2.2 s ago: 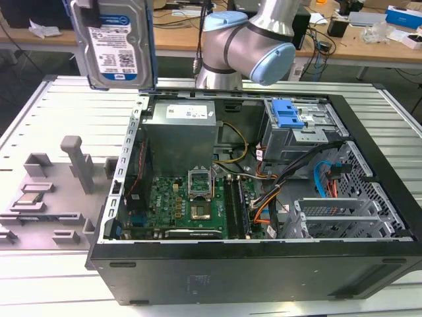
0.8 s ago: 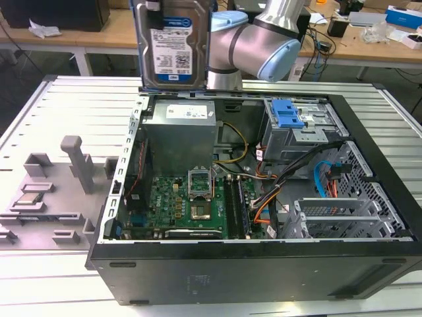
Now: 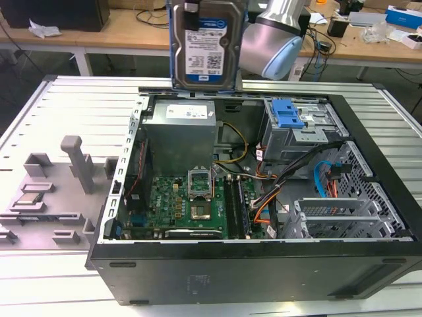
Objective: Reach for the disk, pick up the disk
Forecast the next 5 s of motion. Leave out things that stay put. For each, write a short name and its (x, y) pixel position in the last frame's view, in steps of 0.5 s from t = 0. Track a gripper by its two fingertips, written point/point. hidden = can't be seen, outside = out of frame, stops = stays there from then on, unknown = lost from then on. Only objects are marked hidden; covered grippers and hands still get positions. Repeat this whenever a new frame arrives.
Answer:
hard disk in blue caddy: (206, 38) (223, 39) (237, 39) (254, 39) (272, 40) (292, 40) (311, 40) (326, 41) (339, 41) (348, 41) (359, 42)
black robot gripper: (191, 30)/(192, 21) (210, 30)/(210, 22) (225, 31)/(224, 22) (242, 32)/(241, 23) (262, 32)/(259, 24) (282, 33)/(279, 25) (302, 34)/(298, 26) (317, 35)/(312, 26) (331, 36)/(325, 26) (341, 36)/(335, 27) (352, 36)/(345, 27)

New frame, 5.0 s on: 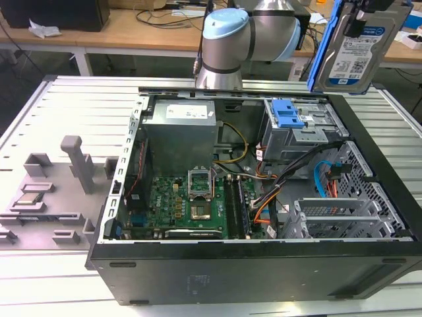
hard disk in blue caddy: (359, 42) (359, 42) (360, 42) (362, 44) (363, 46) (365, 48) (366, 50) (368, 52) (370, 53) (371, 55) (373, 57)
black robot gripper: (352, 36)/(345, 27) (353, 36)/(346, 27) (353, 37)/(347, 28) (355, 39)/(349, 30) (357, 41)/(350, 31) (359, 43)/(352, 33) (361, 45)/(354, 35) (364, 47)/(356, 37) (365, 49)/(358, 38) (367, 50)/(360, 40) (369, 52)/(361, 42)

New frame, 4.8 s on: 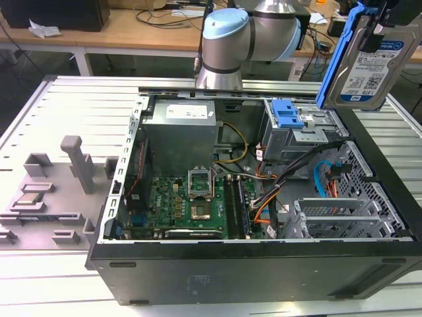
hard disk in blue caddy: (372, 56) (374, 58) (375, 60) (377, 62) (379, 64) (381, 66) (384, 69) (386, 71) (389, 74) (392, 77) (394, 80)
black robot gripper: (368, 52)/(361, 41) (370, 54)/(362, 43) (372, 56)/(364, 44) (374, 57)/(366, 46) (376, 60)/(368, 48) (379, 62)/(371, 50) (382, 65)/(373, 52) (384, 67)/(376, 55) (387, 70)/(378, 57) (390, 74)/(381, 60) (393, 77)/(384, 63)

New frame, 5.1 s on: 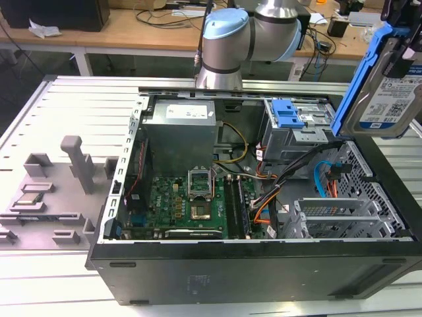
hard disk in blue caddy: (395, 81) (399, 85) (402, 89) (406, 93) (409, 97) (413, 104) (416, 110) (418, 116) (418, 122) (418, 128) (417, 130)
black robot gripper: (394, 77)/(384, 63) (398, 82)/(388, 67) (402, 86)/(392, 71) (407, 91)/(396, 75) (411, 96)/(401, 80) (416, 102)/(407, 86) (420, 109)/(413, 91) (421, 116)/(416, 97) (421, 122)/(418, 103) (421, 129)/(419, 109) (421, 131)/(417, 111)

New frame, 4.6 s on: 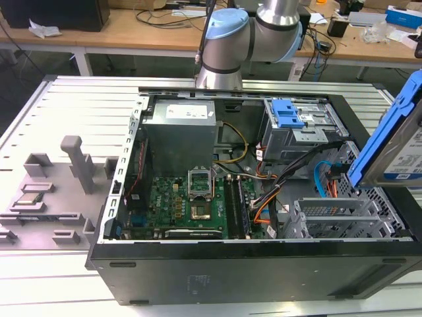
hard disk in blue caddy: (418, 129) (416, 130) (416, 133) (417, 136) (419, 141) (419, 147) (413, 151) (403, 152) (395, 152) (389, 152) (385, 151)
black robot gripper: (421, 130)/(419, 110) (421, 132)/(417, 111) (421, 135)/(417, 114) (421, 139)/(419, 118) (421, 144)/(421, 122) (421, 152)/(421, 129) (417, 157)/(412, 135) (407, 161)/(397, 139) (398, 161)/(388, 139) (391, 159)/(382, 137) (386, 157)/(377, 135)

